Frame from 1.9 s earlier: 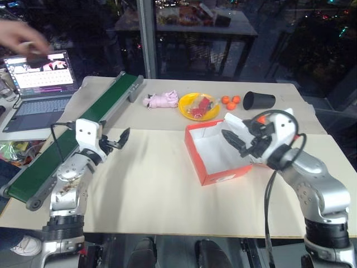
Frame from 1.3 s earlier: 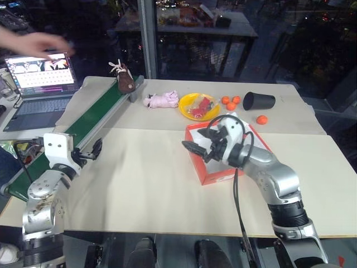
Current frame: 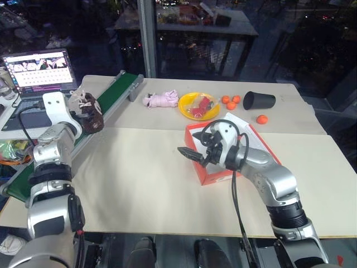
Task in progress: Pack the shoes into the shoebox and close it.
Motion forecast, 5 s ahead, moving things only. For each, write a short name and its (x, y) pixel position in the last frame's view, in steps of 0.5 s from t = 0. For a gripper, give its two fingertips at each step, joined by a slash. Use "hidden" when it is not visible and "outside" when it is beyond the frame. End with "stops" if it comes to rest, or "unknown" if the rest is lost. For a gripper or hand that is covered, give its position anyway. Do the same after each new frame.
brown shoe with white laces: (91, 114) (115, 107) (150, 93) (186, 88) (203, 90) (218, 101) (227, 138) (224, 145) stops
left gripper: (75, 107)/(94, 114) (106, 101)/(120, 106) (142, 92)/(151, 95) (174, 86)/(182, 89) (174, 80)/(186, 81) (167, 78)/(184, 79) (138, 92)/(160, 96) (134, 100)/(156, 108) (140, 108)/(160, 120) (159, 120)/(173, 137) (165, 120)/(176, 139)
right gripper: (177, 148)/(192, 135) (186, 128)/(198, 121) (197, 103)/(204, 104) (206, 88)/(211, 94) (215, 85)/(219, 90) (223, 92)/(226, 95) (227, 129)/(230, 125) (222, 136)/(223, 129) (220, 128)/(220, 116) (235, 118)/(255, 111) (260, 151)/(283, 149)

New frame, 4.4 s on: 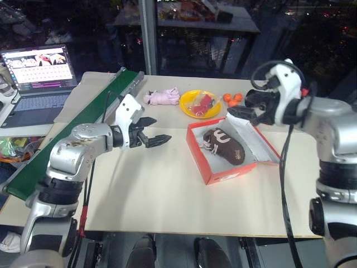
brown shoe with white laces: hidden (96, 52) (105, 77) (100, 93) (89, 108) (74, 124) (85, 106) (134, 66) (182, 68) (230, 70) (237, 94)
left gripper: (157, 121)/(172, 137) (167, 120)/(177, 140) (156, 121)/(168, 139) (106, 116)/(127, 126) (53, 135)/(78, 138) (50, 141)/(73, 142) (72, 120)/(91, 121) (112, 85)/(129, 88) (135, 88)/(153, 94) (159, 91)/(177, 100) (152, 98)/(171, 107)
right gripper: (227, 109)/(245, 100) (267, 154)/(291, 154) (231, 137)/(248, 131) (187, 139)/(201, 126) (173, 145)/(185, 129) (176, 143)/(188, 128) (179, 127)/(192, 115) (189, 97)/(200, 92) (214, 79)/(223, 79) (240, 61)/(245, 65) (239, 84)/(243, 87)

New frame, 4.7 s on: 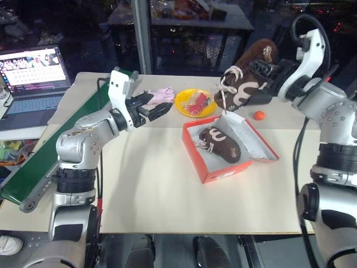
brown shoe with white laces: (223, 146) (220, 147) (217, 149) (215, 150) (220, 150) (220, 150) (217, 149) (215, 149) (213, 149) hidden hidden
brown shoe with white laces: (246, 75) (231, 106) (216, 137) (205, 162) (209, 164) (210, 165) (207, 164) (204, 162) (202, 163) hidden hidden
red shoebox with hinged lid: (225, 150) (223, 151) (220, 153) (218, 155) (222, 155) (223, 155) (221, 153) (223, 146) (217, 146) (215, 150) (213, 155)
left gripper: (154, 95)/(172, 104) (151, 100)/(170, 109) (148, 105)/(168, 114) (146, 110)/(167, 119) (168, 125)/(179, 142) (180, 134)/(185, 155) (178, 132)/(182, 154) (176, 131)/(181, 154) (175, 131)/(180, 153) (171, 132)/(177, 154) (167, 133)/(175, 154)
right gripper: (250, 64)/(254, 69) (231, 97)/(236, 99) (212, 130)/(218, 129) (200, 158)/(196, 146) (247, 166)/(258, 161) (269, 171)/(284, 167) (250, 162)/(260, 157) (252, 157)/(261, 149) (249, 152)/(256, 143) (232, 150)/(238, 143) (215, 148)/(220, 142)

